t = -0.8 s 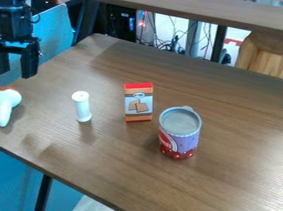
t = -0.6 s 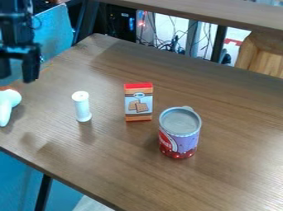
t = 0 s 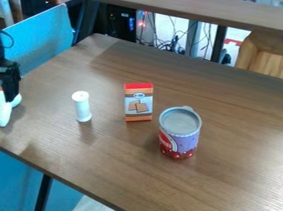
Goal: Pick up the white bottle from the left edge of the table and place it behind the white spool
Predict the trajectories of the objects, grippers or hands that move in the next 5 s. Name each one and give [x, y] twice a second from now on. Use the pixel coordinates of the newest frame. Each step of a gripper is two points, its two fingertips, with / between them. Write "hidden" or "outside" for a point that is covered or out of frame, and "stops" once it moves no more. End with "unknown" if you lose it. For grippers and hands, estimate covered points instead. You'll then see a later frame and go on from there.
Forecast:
white bottle with orange cap: [8, 104] [8, 104] [8, 104] [8, 100] [10, 80] [12, 60] [33, 61] [56, 68] [72, 78] [78, 81] [78, 79]
black robot gripper: [0, 96]/[10, 101] [0, 104]/[13, 108] [0, 110]/[22, 114] [0, 112]/[23, 116] [0, 90]/[19, 94] [0, 69]/[15, 71] [19, 69]/[33, 72] [42, 76]/[56, 79] [59, 86]/[72, 88] [59, 85]/[75, 88] [48, 78]/[70, 81]

